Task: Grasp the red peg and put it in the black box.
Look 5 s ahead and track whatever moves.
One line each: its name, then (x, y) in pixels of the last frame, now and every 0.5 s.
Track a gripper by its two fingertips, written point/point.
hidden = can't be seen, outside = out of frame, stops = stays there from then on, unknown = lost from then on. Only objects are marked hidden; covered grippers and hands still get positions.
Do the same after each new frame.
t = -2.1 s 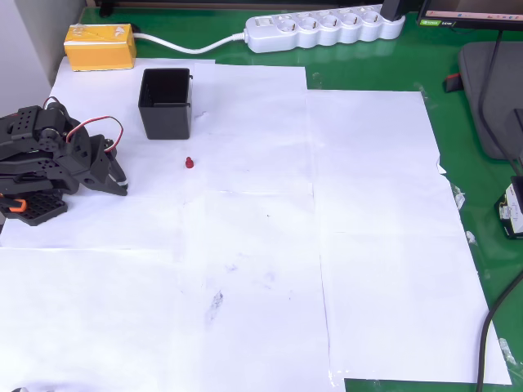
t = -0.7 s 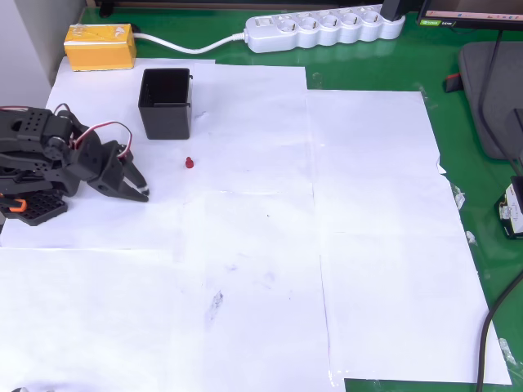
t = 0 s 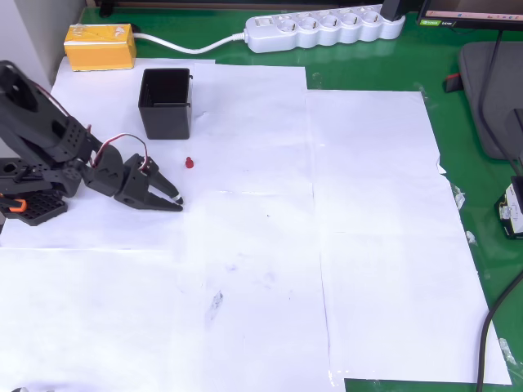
black robot gripper: (181, 203)/(181, 209) (185, 201)/(186, 207) (193, 201)/(194, 207) (200, 200)/(200, 208) (205, 197)/(204, 209) (207, 202)/(207, 210) (206, 202)/(207, 209) (209, 182)/(210, 188) (203, 162)/(205, 168) (198, 145)/(200, 150) (194, 135)/(196, 140)

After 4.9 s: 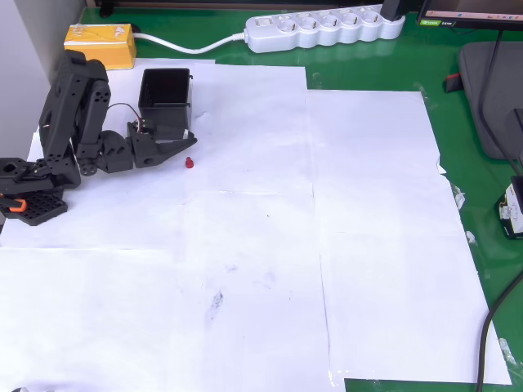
black robot gripper: (194, 136)/(196, 140) (194, 131)/(197, 139) (191, 120)/(199, 143) (190, 118)/(202, 149) (189, 114)/(203, 147) (196, 122)/(202, 143) (197, 127)/(203, 148) (199, 132)/(203, 154) (197, 128)/(203, 154) (196, 127)/(203, 154) (194, 125)/(203, 156)

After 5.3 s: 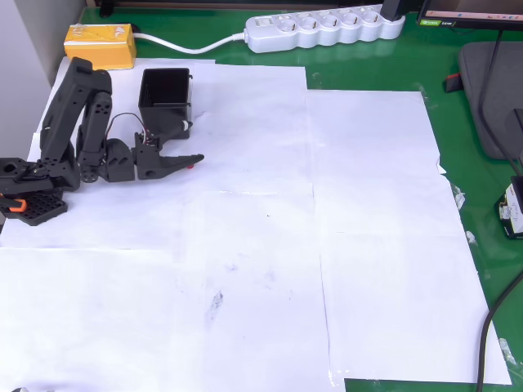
black robot gripper: (192, 124)/(203, 157) (194, 135)/(203, 167) (196, 145)/(204, 178) (195, 147)/(203, 180) (190, 144)/(200, 177) (186, 145)/(195, 178) (184, 140)/(195, 174) (184, 140)/(195, 174) (188, 148)/(195, 174) (191, 155)/(195, 174) (193, 163)/(195, 174)

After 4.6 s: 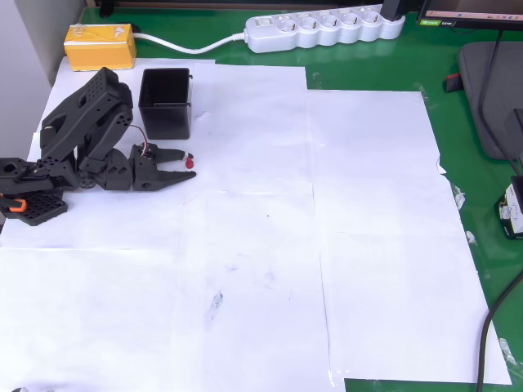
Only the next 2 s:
red peg: (190, 163) (190, 167) (191, 167) (194, 157) (198, 151)
black robot gripper: (192, 157)/(195, 174) (194, 164)/(195, 174) (195, 164)/(196, 174) (198, 152)/(200, 163) (202, 146)/(203, 157)

